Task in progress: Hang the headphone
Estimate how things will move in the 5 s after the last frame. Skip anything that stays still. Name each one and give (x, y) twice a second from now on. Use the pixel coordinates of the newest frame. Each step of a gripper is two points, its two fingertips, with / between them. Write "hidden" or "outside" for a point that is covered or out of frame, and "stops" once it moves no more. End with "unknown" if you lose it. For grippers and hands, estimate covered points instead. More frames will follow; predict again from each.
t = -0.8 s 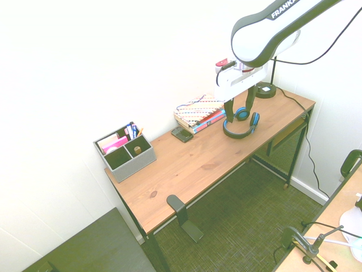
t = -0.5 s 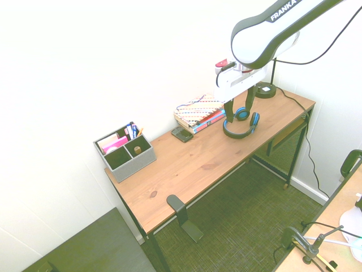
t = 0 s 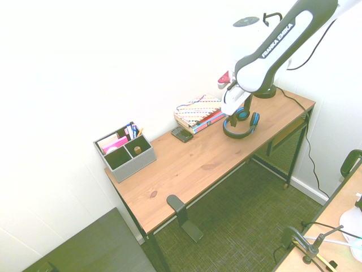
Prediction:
black and blue headphones: (242, 123) (242, 123) (242, 123) (242, 123) (242, 123) (244, 121) (246, 107) (252, 111) (241, 143) (231, 188) (223, 220)
robot gripper: (234, 126)/(246, 114) (229, 132)/(241, 120) (226, 136)/(237, 126) (227, 136)/(234, 130) (228, 136)/(232, 132) (230, 131)/(233, 129) (230, 114)/(233, 112) (235, 118)/(238, 115) (222, 155)/(226, 152) (213, 201)/(216, 197) (205, 231)/(208, 228)

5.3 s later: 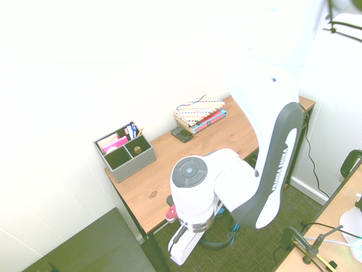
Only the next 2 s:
black and blue headphones: (217, 228) (208, 229) (202, 234) (197, 240) (193, 241)
robot gripper: (197, 240)/(201, 236) (191, 240)/(194, 237) (185, 242)/(194, 234) (183, 236)/(200, 221) (183, 225)/(203, 209)

